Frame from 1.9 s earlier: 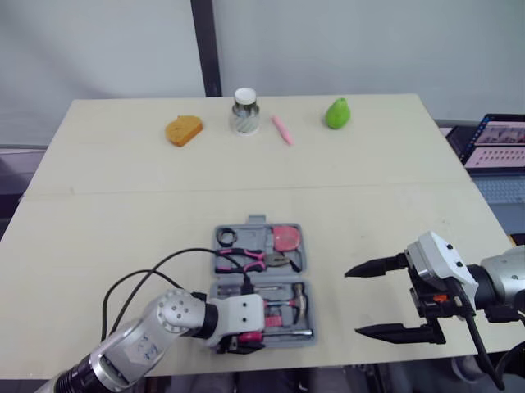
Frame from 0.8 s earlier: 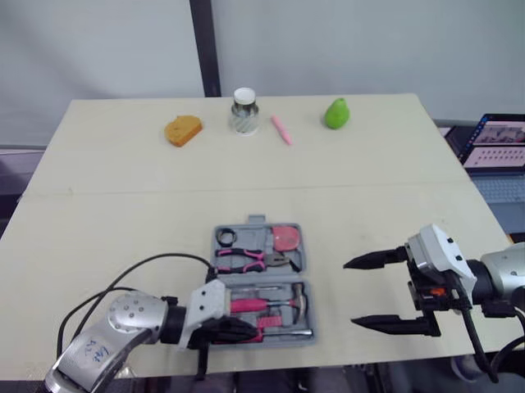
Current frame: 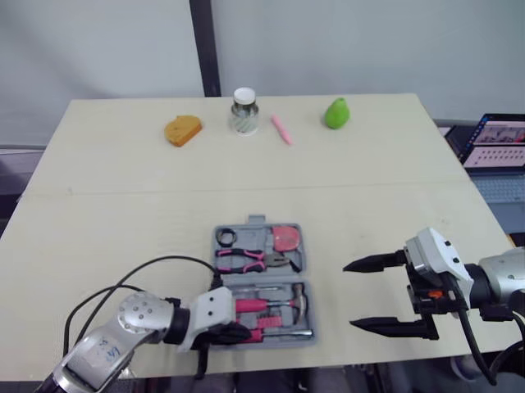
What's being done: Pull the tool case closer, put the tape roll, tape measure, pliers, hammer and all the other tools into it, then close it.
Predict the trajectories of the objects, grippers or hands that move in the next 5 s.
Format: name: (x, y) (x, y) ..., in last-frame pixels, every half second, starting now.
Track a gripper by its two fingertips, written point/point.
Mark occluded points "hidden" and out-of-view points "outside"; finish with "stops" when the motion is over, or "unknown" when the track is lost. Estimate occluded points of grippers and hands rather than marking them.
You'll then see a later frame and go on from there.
pink-handled screwdriver: (255, 336) (252, 330) (250, 325) (250, 325) (250, 325) (250, 325) (250, 325) (251, 326) (251, 327) (249, 326) (246, 327)
left gripper: (251, 333)/(249, 336) (243, 331)/(241, 334) (237, 329)/(235, 332) (245, 323)/(243, 326) (246, 321)/(245, 324) (248, 322)/(246, 325) (250, 323)/(248, 326) (252, 324)/(250, 327) (245, 311)/(243, 314) (201, 259)/(199, 261) (180, 261)/(178, 263)
right gripper: (343, 269)/(349, 323) (343, 269)/(349, 322) (343, 267)/(349, 321) (343, 267)/(349, 319) (343, 266)/(348, 319) (343, 266)/(348, 318) (343, 265)/(348, 317) (343, 264)/(348, 316) (345, 260)/(345, 308) (349, 247)/(341, 276) (345, 260)/(346, 262)

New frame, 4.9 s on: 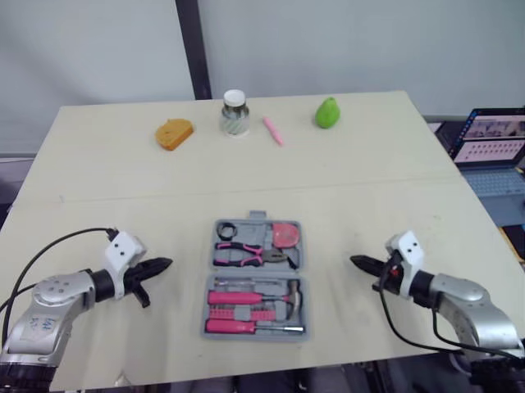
gray tool case: (257, 280) (257, 280) (260, 282) (260, 288) (261, 299) (260, 307) stops
pink-handled screwdriver: (246, 327) (246, 327) (249, 329) (252, 336) (255, 350) (255, 360) stops
left gripper: (172, 260)/(171, 262) (210, 264)/(208, 266) (220, 271)/(217, 273) (220, 278)/(217, 280) (218, 292)/(215, 294) (217, 300)/(214, 303) (212, 301)/(210, 304) (215, 315)/(214, 318) (227, 338)/(225, 340) (229, 342)/(227, 345) (229, 343)/(227, 345)
right gripper: (350, 258)/(351, 260) (323, 266)/(325, 269) (307, 268)/(307, 272) (300, 277)/(303, 280) (299, 284)/(302, 286) (299, 291)/(302, 294) (313, 277)/(314, 280) (309, 262)/(310, 266) (286, 255)/(288, 258) (280, 256)/(283, 260) (274, 255)/(277, 258)

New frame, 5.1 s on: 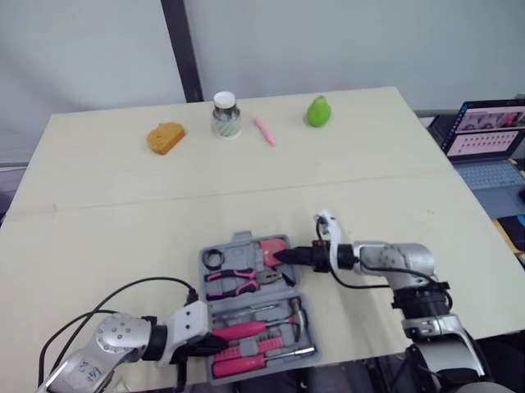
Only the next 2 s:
gray tool case: (258, 309) (252, 305) (249, 329) (254, 342) (253, 341)
left gripper: (229, 343)/(227, 346) (222, 327)/(221, 329) (162, 287)/(161, 290) (147, 273)/(153, 279) (101, 283)/(126, 302)
right gripper: (273, 255)/(276, 257) (278, 256)/(281, 260) (281, 269)/(283, 292) (322, 251)/(320, 278) (399, 251)/(386, 275)

